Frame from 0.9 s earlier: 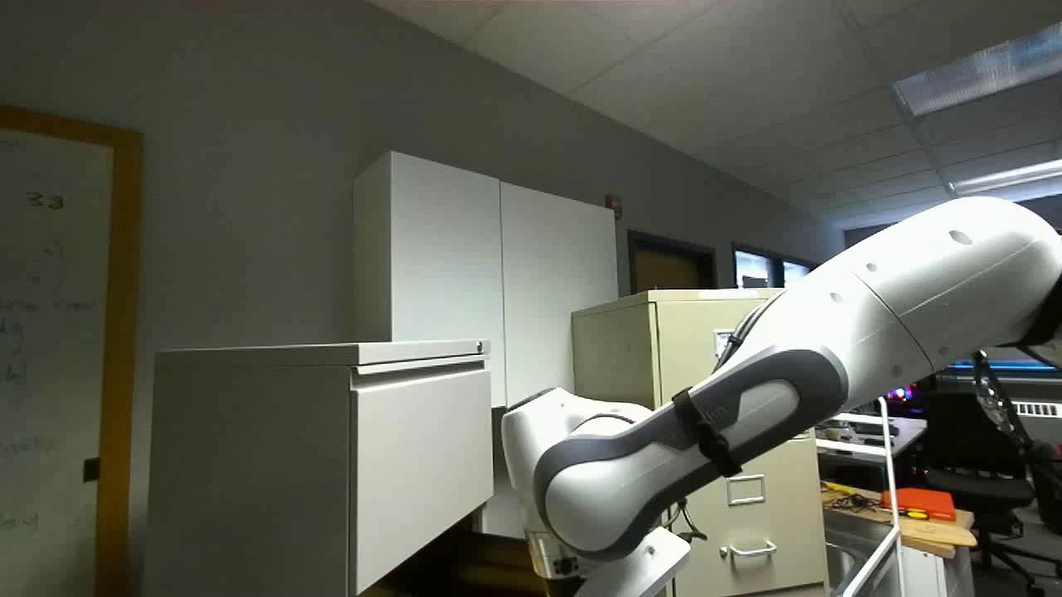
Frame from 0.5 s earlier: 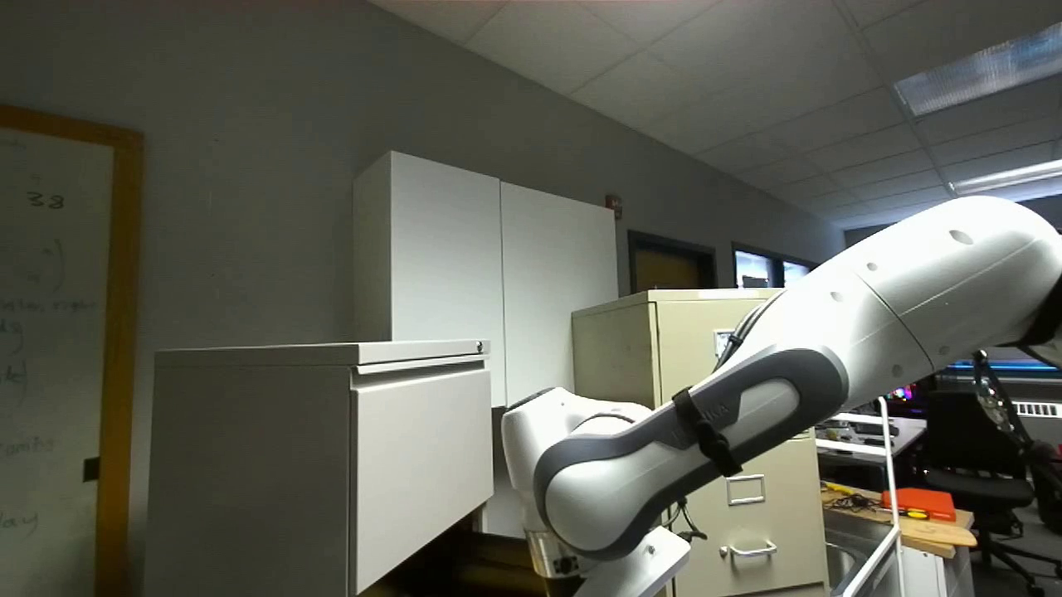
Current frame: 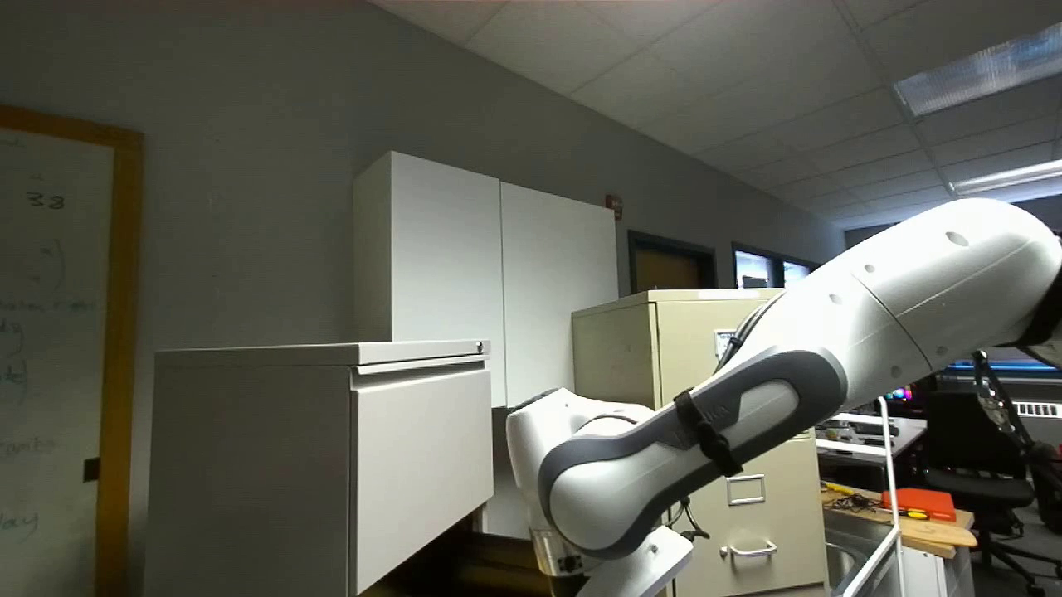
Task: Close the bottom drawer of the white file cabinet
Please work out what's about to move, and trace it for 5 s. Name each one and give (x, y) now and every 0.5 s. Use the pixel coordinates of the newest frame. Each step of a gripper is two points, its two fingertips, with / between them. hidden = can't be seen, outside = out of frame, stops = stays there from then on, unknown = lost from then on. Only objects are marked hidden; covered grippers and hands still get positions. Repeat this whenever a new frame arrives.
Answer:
gripper: outside outside outside outside (548, 562)/(547, 561) (558, 532)/(557, 531) (615, 580)/(614, 580) outside outside (574, 575)/(573, 575) (554, 567)/(554, 566)

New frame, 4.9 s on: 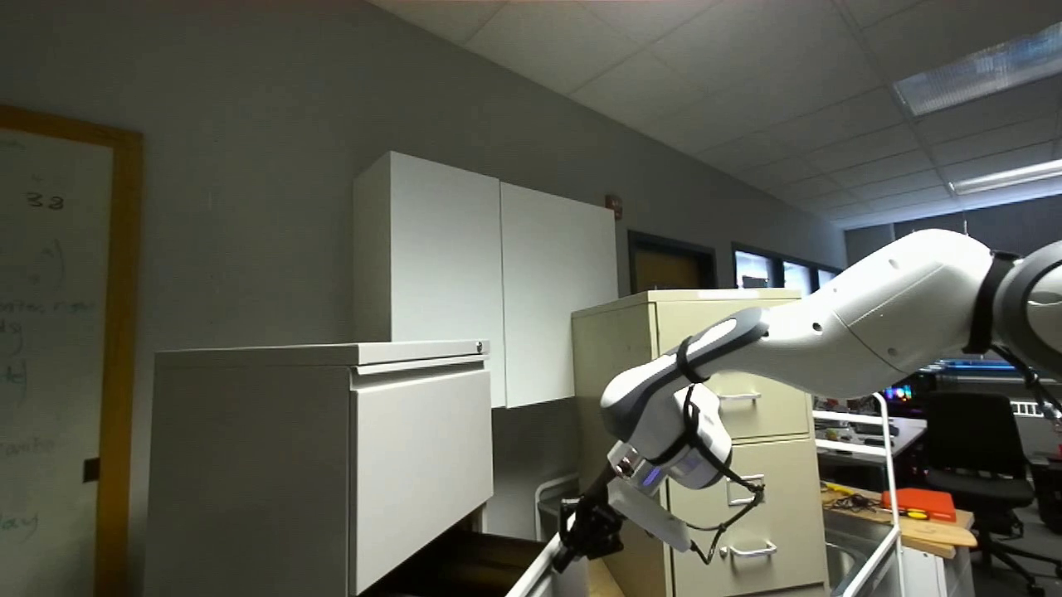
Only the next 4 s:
white file cabinet drawer: (489, 572) (482, 571) (471, 568) (465, 566) (465, 565) (465, 565) (465, 565) (461, 566) (450, 569)
gripper: (558, 567)/(557, 567) (525, 561)/(524, 561) (493, 554)/(492, 553) (464, 483)/(464, 483) (478, 475)/(478, 474) (542, 510)/(541, 510) (521, 558)/(520, 558) (492, 574)/(491, 574) (469, 568)/(469, 567)

